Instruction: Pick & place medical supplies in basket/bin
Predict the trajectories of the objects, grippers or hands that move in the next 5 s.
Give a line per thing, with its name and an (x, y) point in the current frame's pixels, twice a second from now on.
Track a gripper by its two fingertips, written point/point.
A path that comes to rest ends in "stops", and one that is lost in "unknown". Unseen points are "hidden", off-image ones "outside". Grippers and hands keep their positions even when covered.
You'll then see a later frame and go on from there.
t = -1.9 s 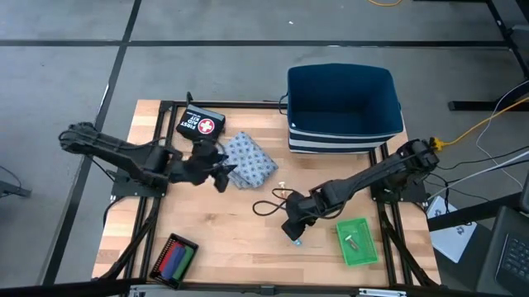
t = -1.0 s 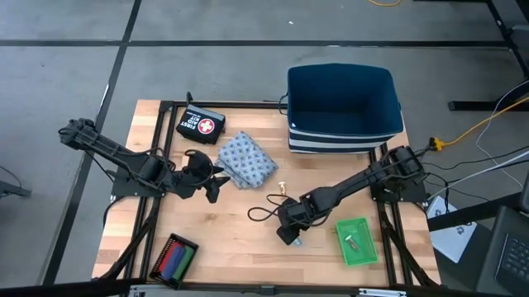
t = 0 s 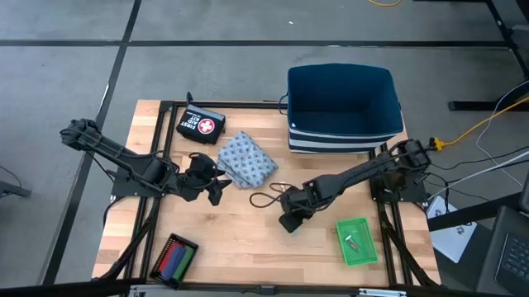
small teal and white tube: (292, 229) (290, 228) (290, 228) (291, 228) (292, 229) hidden hidden hidden hidden (359, 232) (359, 232)
robot's right gripper: (293, 222)/(298, 218) (311, 209)/(315, 206) (289, 227)/(297, 221) (288, 232)/(296, 227) (288, 230)/(292, 227) (297, 219)/(300, 216) (339, 221)/(344, 217) (353, 239)/(359, 236) (350, 241)/(359, 235) (317, 199)/(325, 198) (291, 191)/(299, 189)

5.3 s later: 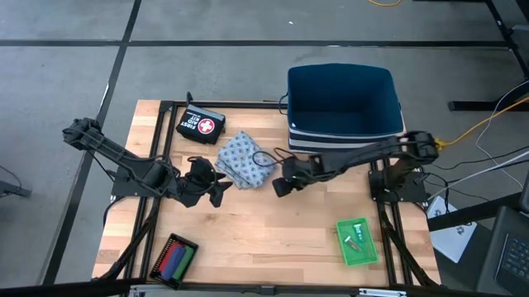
robot's left gripper: (227, 176)/(233, 183) (227, 175)/(233, 182) (227, 174)/(233, 181) (228, 174)/(234, 181) (228, 174)/(234, 181) (228, 171)/(234, 177) (229, 168)/(236, 173) (231, 176)/(238, 179) (233, 197)/(244, 194) (235, 185)/(245, 181) (237, 173)/(247, 169)
robot's right gripper: (279, 190)/(287, 187) (280, 192)/(289, 188) (284, 193)/(288, 191) (289, 191)/(294, 188) (334, 203)/(339, 200) (355, 235)/(361, 231) (357, 244)/(364, 240) (353, 239)/(363, 230) (354, 233)/(364, 224) (360, 231)/(369, 221) (362, 229)/(371, 220)

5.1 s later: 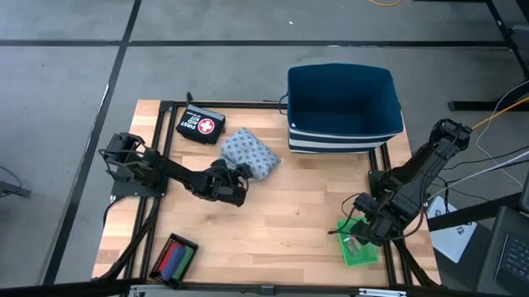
light blue patterned cloth: (250, 154) (249, 155) (250, 155) (258, 155) (262, 151) (252, 125) (252, 100) (291, 87) (330, 93) (337, 106) (336, 118)
robot's left gripper: (241, 171)/(250, 166) (242, 169)/(251, 164) (242, 168)/(251, 163) (253, 176)/(258, 173) (266, 170)/(266, 170) (262, 140)/(262, 140) (243, 110)/(243, 110) (278, 96)/(278, 96) (323, 94)/(323, 94) (330, 105)/(331, 105) (331, 94)/(333, 95)
robot's right gripper: (362, 229)/(372, 220) (362, 229)/(372, 219) (362, 228)/(372, 219) (362, 228)/(372, 219) (361, 227)/(370, 218) (358, 225)/(368, 216) (358, 225)/(368, 216) (358, 225)/(368, 216) (356, 223)/(366, 214) stops

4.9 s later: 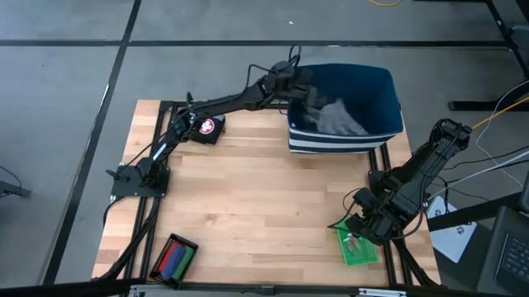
robot's left gripper: (330, 97)/(333, 98) (312, 67)/(316, 73) (242, 79)/(251, 90) (235, 122)/(235, 137) (246, 137)/(245, 154) (215, 147)/(214, 162) (217, 159)/(215, 171) (216, 163)/(215, 172) (221, 169)/(221, 176) stops
robot's right gripper: (354, 221)/(365, 214) (349, 220)/(358, 211) (335, 206)/(343, 196) (320, 193)/(327, 186) (365, 161)/(359, 144) (373, 164)/(366, 149) (365, 176)/(357, 166) (351, 191)/(345, 182) (345, 188)/(344, 180) (345, 194)/(345, 185) (356, 216)/(349, 205)

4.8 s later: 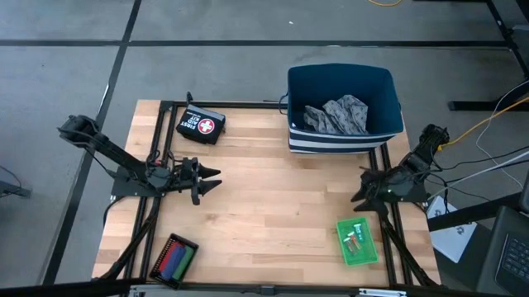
robot's left gripper: (221, 171)/(222, 179) (219, 169)/(220, 177) (217, 168)/(218, 177) (203, 156)/(201, 163) (204, 159)/(204, 166) (206, 162)/(206, 170) stops
robot's right gripper: (354, 210)/(351, 201) (378, 219)/(363, 206) (410, 219)/(392, 206) (401, 214)/(384, 201) (383, 213)/(367, 199) (361, 218)/(349, 205) (369, 225)/(355, 213) (362, 227)/(350, 215) (365, 230)/(352, 218) stops

